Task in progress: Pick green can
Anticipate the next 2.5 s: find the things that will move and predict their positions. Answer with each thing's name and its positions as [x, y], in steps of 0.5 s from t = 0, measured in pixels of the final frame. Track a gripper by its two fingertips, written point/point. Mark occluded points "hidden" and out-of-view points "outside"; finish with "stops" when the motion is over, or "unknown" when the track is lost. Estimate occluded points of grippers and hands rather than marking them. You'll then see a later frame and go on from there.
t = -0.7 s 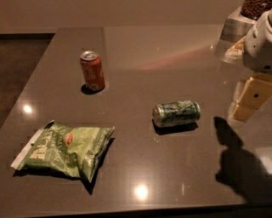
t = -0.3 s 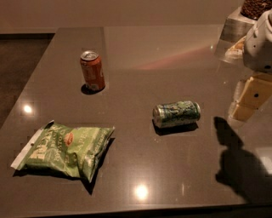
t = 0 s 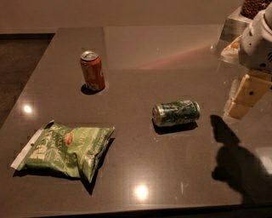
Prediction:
green can: [176, 114] [176, 114] [176, 114] [176, 114] [176, 113] [175, 100]
robot gripper: [229, 121]/[223, 59] [207, 126]/[200, 69] [193, 133]/[186, 81] [184, 138]/[177, 93] [178, 129]/[175, 105] [178, 115]/[174, 91]

